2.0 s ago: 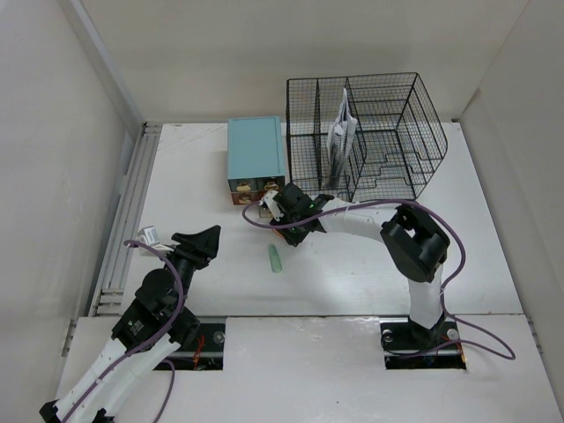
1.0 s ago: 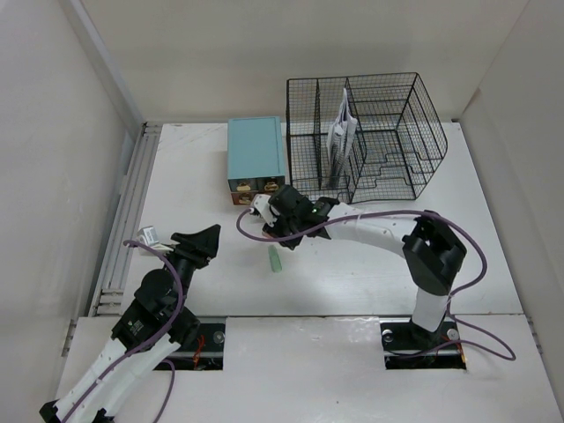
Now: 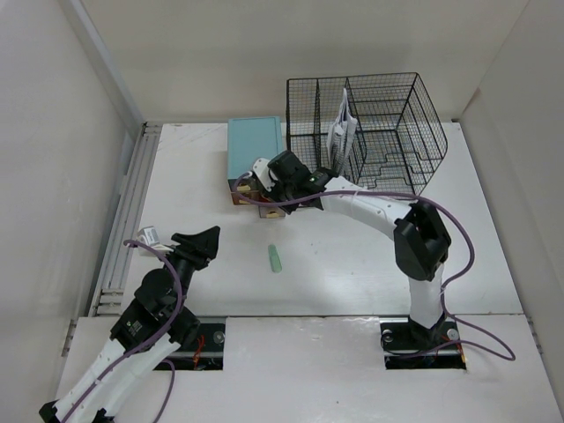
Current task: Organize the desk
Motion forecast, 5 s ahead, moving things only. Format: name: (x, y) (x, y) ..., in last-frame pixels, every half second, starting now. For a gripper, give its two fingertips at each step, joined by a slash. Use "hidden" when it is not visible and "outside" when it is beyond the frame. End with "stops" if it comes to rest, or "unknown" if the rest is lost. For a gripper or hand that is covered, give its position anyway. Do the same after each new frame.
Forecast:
robot's left gripper: (205, 233)/(216, 227) (204, 234)/(216, 227) (204, 234)/(215, 227) (204, 234)/(215, 227) (204, 234)/(215, 227) (204, 235)/(215, 227) (216, 237)/(223, 232) (248, 253)/(250, 252) (274, 244)/(283, 241) (269, 262)/(278, 259) (278, 261)/(288, 257)
robot's right gripper: (281, 206)/(284, 200) (278, 206)/(282, 201) (278, 204)/(281, 199) (278, 205)/(281, 199) (278, 208)/(282, 201) (277, 210)/(281, 202) (278, 265)/(278, 255) (291, 211)/(291, 211) (318, 179)/(318, 179) (331, 169)/(331, 169) (329, 173)/(329, 173)

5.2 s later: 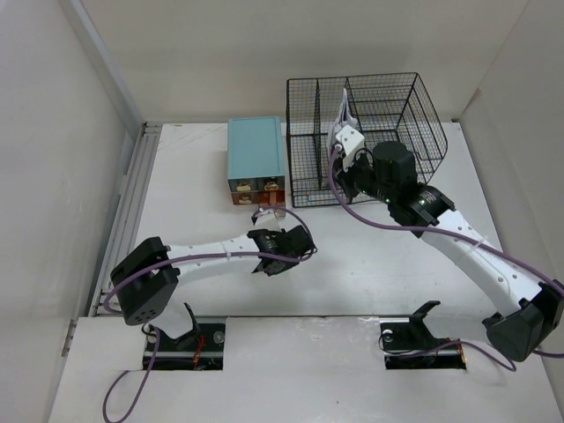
green highlighter: hidden hidden hidden hidden hidden hidden (264, 223) (271, 224) (279, 222) (281, 221) (284, 221)
robot's left gripper: (278, 265)/(288, 260) (270, 269)/(283, 263) (268, 269)/(281, 264) (269, 269)/(281, 264) (271, 266)/(278, 264) (279, 244)/(287, 241) (261, 233)/(269, 233) (267, 238)/(275, 238) (273, 235)/(281, 235) (276, 233)/(283, 233) (278, 229)/(286, 230)
robot's right gripper: (329, 173)/(329, 173) (329, 173)/(329, 173) (330, 172)/(330, 172) (330, 172)/(330, 172) (331, 172)/(331, 172) (330, 174)/(330, 174) (312, 190)/(319, 179) (291, 202)/(296, 192) (282, 211)/(287, 199) (280, 212)/(285, 201) (278, 215)/(283, 206)

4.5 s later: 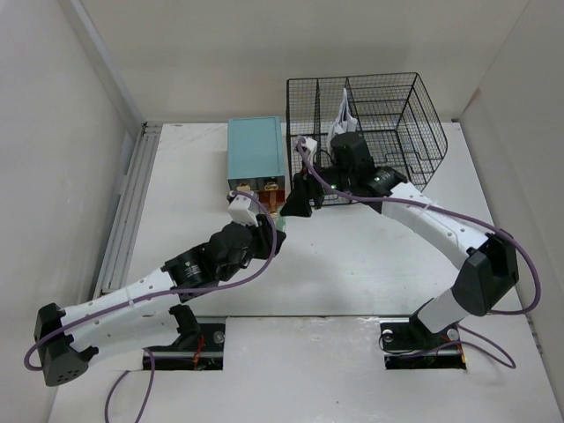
green highlighter: (281, 221) (284, 221) (287, 220) (286, 217) (281, 207) (275, 201) (276, 203) hidden hidden (278, 206) hidden
robot's left gripper: (275, 233)/(283, 233) (278, 229)/(285, 230) (283, 228)/(290, 228) (282, 227)/(290, 228) (251, 225)/(275, 225) (201, 221)/(223, 216) (197, 226)/(221, 221) stops
robot's right gripper: (280, 212)/(285, 201) (278, 215)/(283, 206) (277, 215)/(278, 213) (276, 215)/(277, 213) (271, 204)/(273, 201) (262, 205)/(263, 202) (262, 203)/(262, 199) (258, 200)/(258, 196) (264, 204)/(263, 199) (259, 196)/(259, 196) (265, 226)/(265, 226)

